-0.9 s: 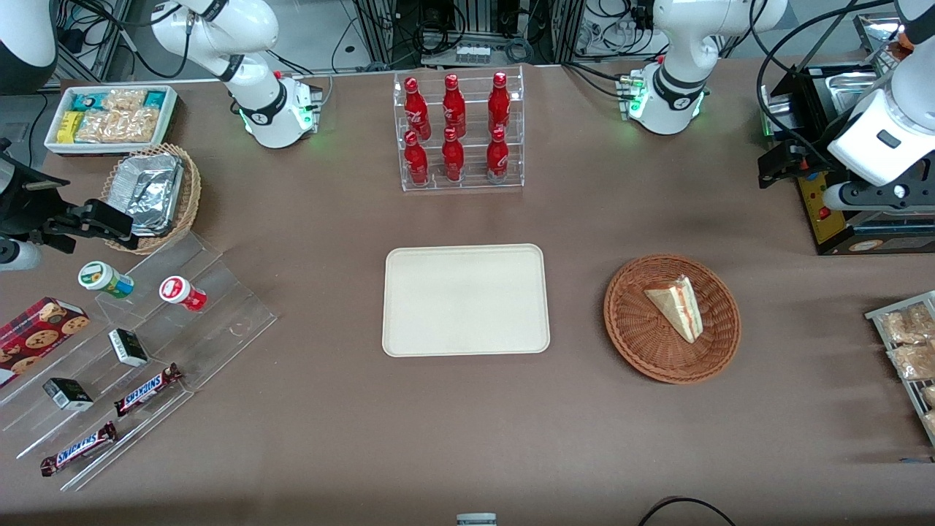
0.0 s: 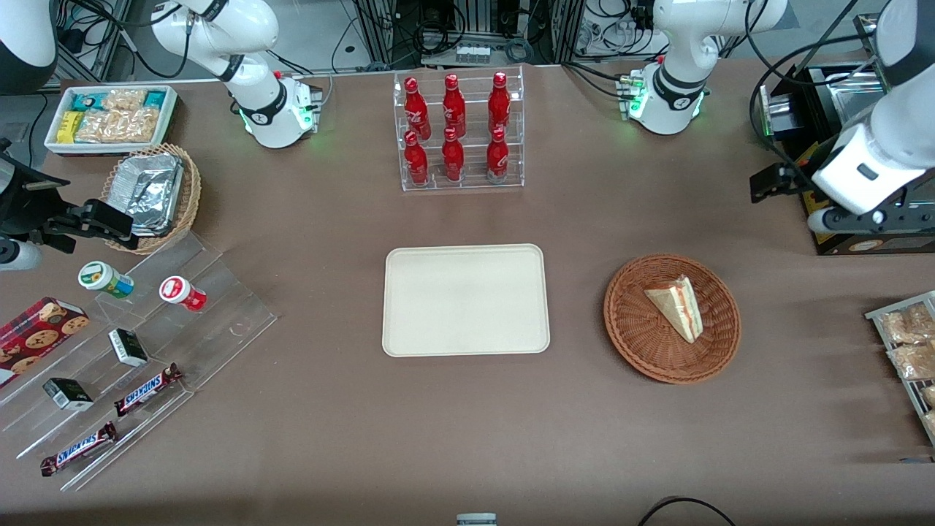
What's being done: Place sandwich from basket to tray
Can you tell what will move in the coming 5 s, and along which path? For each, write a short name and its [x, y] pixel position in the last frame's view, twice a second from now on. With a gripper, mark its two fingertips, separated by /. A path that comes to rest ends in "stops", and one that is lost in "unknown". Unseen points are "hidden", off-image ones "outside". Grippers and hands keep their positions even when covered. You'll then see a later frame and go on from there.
wrapped triangular sandwich: [676, 307] [676, 307] [676, 307] [676, 307] [676, 307] [676, 307] [676, 308] [676, 308] [679, 314] [670, 312] [647, 310]
gripper: [755, 198]/[812, 197] [731, 228]/[783, 219] [707, 249]/[752, 236] [695, 261]/[736, 247] [680, 285]/[718, 269] [671, 297]/[707, 281] [663, 303]/[698, 287] [669, 302]/[683, 294] [675, 303]/[682, 299] [687, 298]/[693, 296] [647, 289]/[654, 288]

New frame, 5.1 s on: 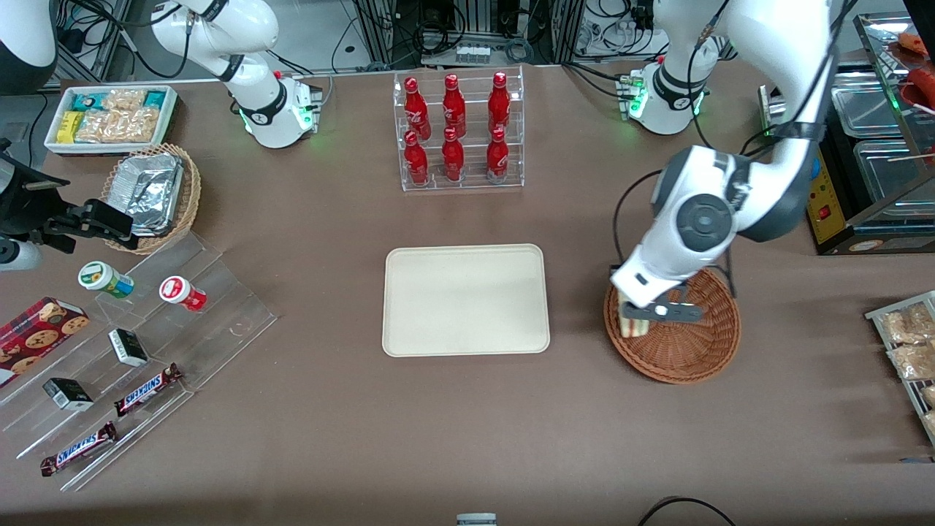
wrapped triangular sandwich: [634, 310] [563, 307] [517, 308] [498, 307] stops
gripper: [633, 286]/[640, 286] [563, 286]/[569, 287] [519, 291]/[525, 292] [498, 293]/[504, 294] [491, 293]/[510, 295] [479, 291]/[518, 294] [479, 297]/[519, 299] [497, 302]/[540, 304] [544, 300]/[592, 298] [614, 307]/[664, 298] [710, 274]/[765, 269]

